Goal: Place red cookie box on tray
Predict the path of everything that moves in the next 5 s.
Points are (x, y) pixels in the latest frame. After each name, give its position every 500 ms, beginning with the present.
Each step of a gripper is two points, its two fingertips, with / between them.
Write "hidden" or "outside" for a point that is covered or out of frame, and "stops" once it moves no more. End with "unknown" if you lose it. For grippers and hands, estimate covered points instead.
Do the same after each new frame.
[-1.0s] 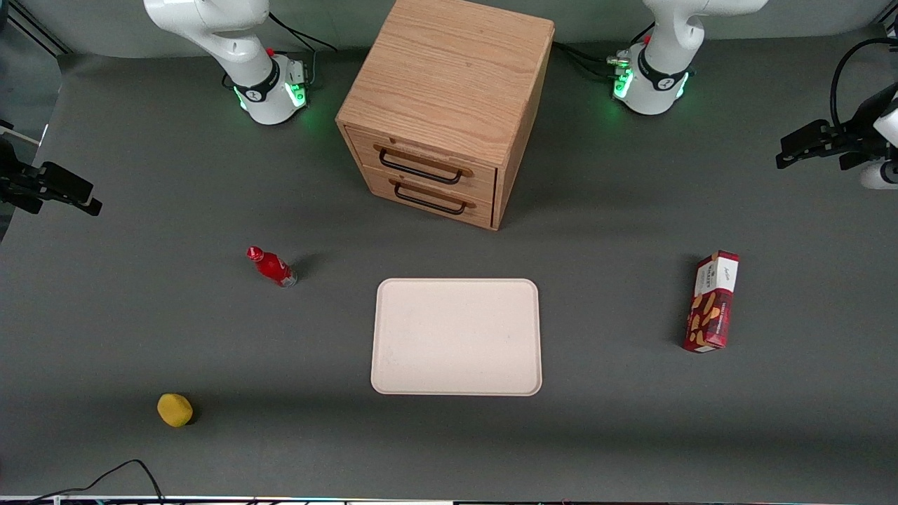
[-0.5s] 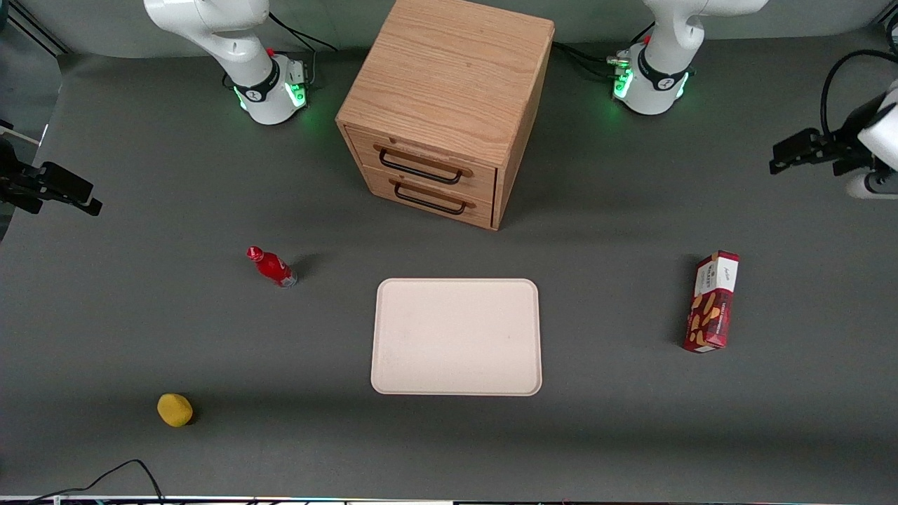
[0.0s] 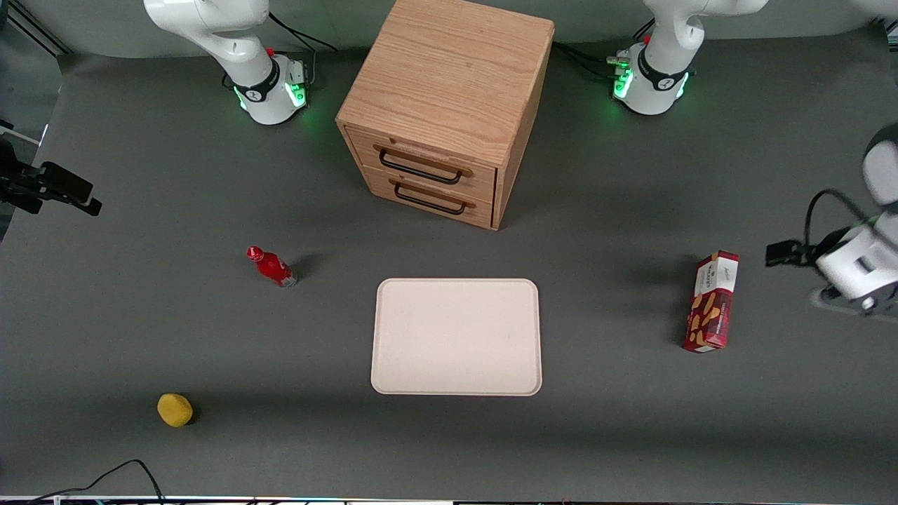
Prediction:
red cookie box: (711, 302) (711, 302) (714, 304) (710, 305) (638, 295) (547, 314) (525, 334) stops
gripper: (770, 261)/(822, 271) (719, 286)/(759, 301) (705, 290)/(731, 298) (716, 297)/(727, 300) (633, 285)/(644, 285) (538, 305)/(548, 303) (516, 329)/(525, 328) (521, 327)/(530, 326) (517, 322)/(547, 320) (606, 293)/(656, 283) (757, 222)/(813, 220)

